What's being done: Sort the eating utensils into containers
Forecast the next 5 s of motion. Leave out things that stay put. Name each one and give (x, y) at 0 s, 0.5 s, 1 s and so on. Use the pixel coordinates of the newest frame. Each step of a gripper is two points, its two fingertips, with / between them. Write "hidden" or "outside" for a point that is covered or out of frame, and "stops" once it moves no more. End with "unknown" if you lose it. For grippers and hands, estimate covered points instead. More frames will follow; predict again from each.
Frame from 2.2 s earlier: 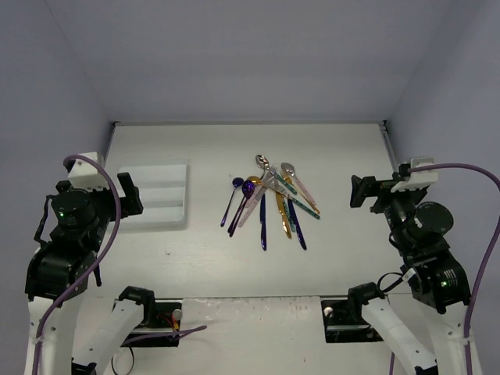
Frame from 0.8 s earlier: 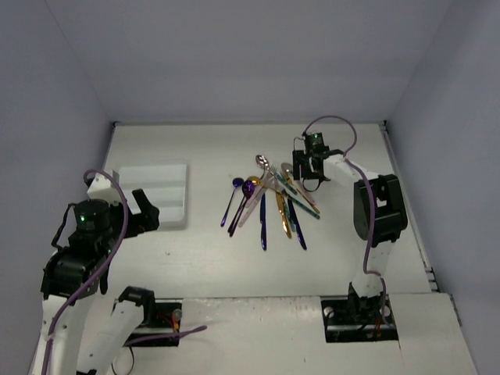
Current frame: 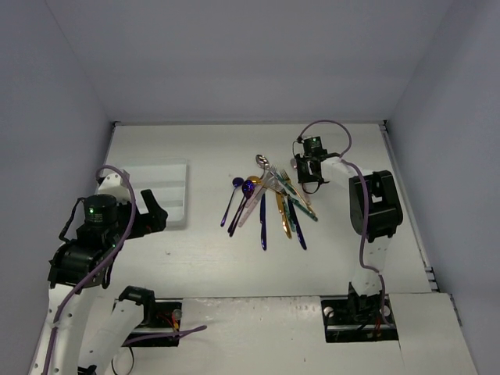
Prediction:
pink-handled silver spoon: (301, 180) (274, 172) (247, 166) (236, 181) (234, 177) (214, 178) (188, 182) (151, 191) (150, 190) (150, 191) (149, 197)
robot's left gripper: (138, 218)/(166, 212) (150, 209)/(175, 204) (188, 182)/(208, 178) (223, 167)/(236, 165) (233, 165)/(235, 165) (229, 172)/(229, 172) (169, 166)/(170, 166) (135, 185)/(135, 185) (137, 185)/(137, 184) (138, 190)/(139, 188) (136, 193)/(140, 180)
robot's right gripper: (301, 182)/(302, 182) (300, 163)/(301, 162) (246, 171)/(247, 170) (233, 185)/(234, 184) (236, 182)/(237, 181) (230, 185)/(246, 174) (260, 186)/(287, 174) (283, 189)/(311, 179) (289, 193)/(317, 183) (290, 194)/(318, 185) (288, 198)/(317, 190)

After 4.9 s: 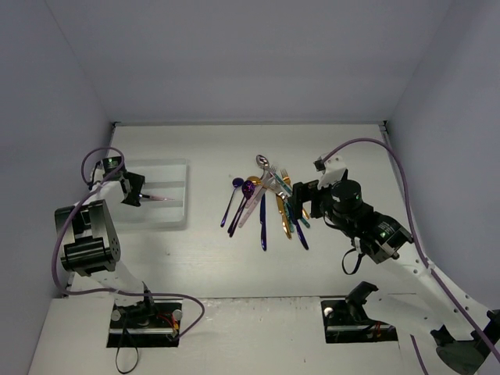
green-handled silver spoon: (276, 173) (276, 173) (276, 173) (276, 173) (275, 174) (275, 172) (275, 156) (252, 160) (238, 175) (237, 177) (208, 181)
robot's left gripper: (138, 196)/(141, 185) (135, 168)/(145, 155) (142, 192)/(159, 185) (146, 203)/(167, 199) (146, 207)/(168, 204) (147, 208)/(168, 204) (156, 205)/(176, 200) (196, 178)/(213, 173) (223, 165)/(234, 161) (236, 162)/(237, 161) (186, 159)/(186, 159)
robot's right gripper: (289, 198)/(318, 189) (290, 198)/(315, 192) (288, 181)/(299, 178) (278, 178)/(286, 175) (275, 178)/(279, 176) (277, 176)/(278, 176) (277, 157)/(278, 157) (247, 168)/(248, 168) (239, 181)/(240, 180) (238, 182)/(240, 181) (249, 192)/(273, 181)

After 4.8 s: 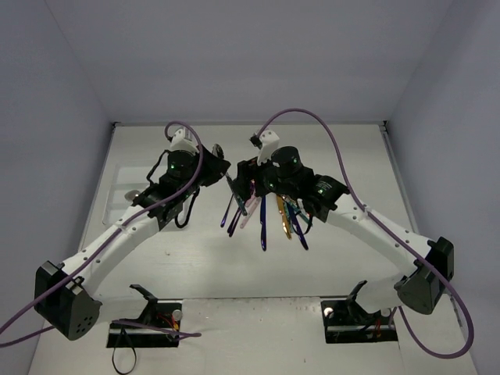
green-handled silver spoon: (229, 178) (177, 186) (151, 190) stops
blue spoon: (231, 199) (231, 199) (231, 199) (231, 199) (231, 199) (231, 199) (232, 199) (222, 187) (183, 186) (154, 188) (149, 192)
robot's left gripper: (226, 163)/(227, 162) (139, 175)/(140, 174) (136, 185)/(136, 184) (134, 185)/(135, 174) (163, 169)/(173, 159) (226, 182)/(236, 183) (231, 190)/(236, 191) (230, 188)/(230, 188) (171, 170)/(171, 170) (133, 185)/(133, 185) (133, 191)/(133, 191)
robot's right gripper: (234, 185)/(251, 176) (270, 193)/(296, 183) (284, 199)/(312, 189) (285, 200)/(314, 190) (294, 199)/(323, 190) (301, 203)/(331, 195) (305, 205)/(334, 200) (307, 206)/(337, 200) (305, 202)/(336, 194) stops

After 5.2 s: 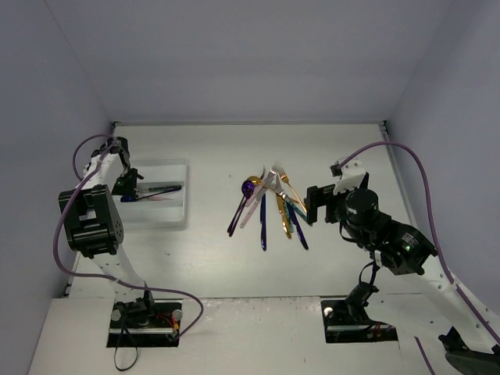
purple spoon: (241, 203) (241, 203) (241, 203) (241, 203) (241, 203) (240, 203) (236, 203) (208, 184) (163, 181) (148, 189) (146, 189)
robot's left gripper: (133, 194)/(133, 187) (156, 176)/(163, 165) (224, 187)/(236, 188) (236, 190)/(245, 193) (235, 196)/(242, 198) (237, 200)/(243, 202) (239, 201)/(239, 201) (223, 188)/(223, 188) (149, 179)/(149, 179) (135, 191)/(135, 191) (136, 188)/(136, 185)

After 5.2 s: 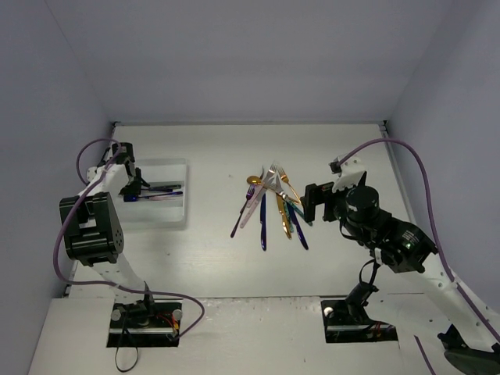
gold spoon: (270, 189) (270, 189) (270, 189) (270, 189) (269, 190) (268, 188) (262, 173) (248, 153) (222, 168) (222, 171) (222, 173)
green-handled silver fork: (290, 202) (290, 202) (290, 202) (290, 202) (290, 202) (288, 202) (294, 205) (305, 210) stops
robot's left gripper: (136, 189)/(136, 183) (127, 177)/(134, 160) (149, 190)/(167, 183) (146, 207)/(166, 201) (146, 210)/(167, 205) (147, 211)/(167, 205) (150, 207)/(170, 203) (156, 204)/(176, 200) (188, 185)/(204, 181) (213, 185)/(225, 183) (225, 182)/(225, 182)
robot's right gripper: (301, 198)/(332, 189) (280, 191)/(304, 179) (264, 186)/(274, 179) (264, 188)/(268, 185) (265, 186)/(267, 185) (263, 186)/(263, 186) (259, 167)/(259, 167) (245, 146)/(245, 146) (221, 161)/(221, 161) stops

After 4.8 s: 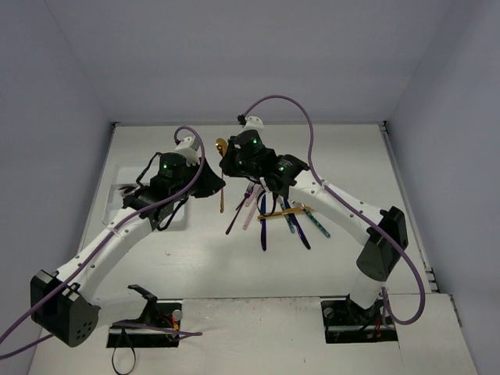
gold spoon: (222, 172) (221, 174) (200, 180) (158, 180) (146, 188) stops
robot's left gripper: (223, 182)/(224, 182) (224, 185)/(224, 185) (202, 186)/(202, 186) (163, 182)/(163, 182) (141, 187)/(141, 187) (143, 185)/(143, 185) (148, 186)/(147, 181) (146, 178)/(142, 164) (170, 154)/(181, 141) (215, 193)/(233, 196) (232, 199)/(243, 203)
robot's right gripper: (222, 164)/(222, 164) (218, 164)/(235, 165) (271, 151)/(298, 157) (321, 157)/(351, 164) (326, 161)/(358, 164) (328, 164)/(360, 168) (328, 168)/(360, 170) (328, 168)/(360, 170) (327, 170)/(359, 172) (313, 183)/(343, 183) (308, 189)/(337, 191)

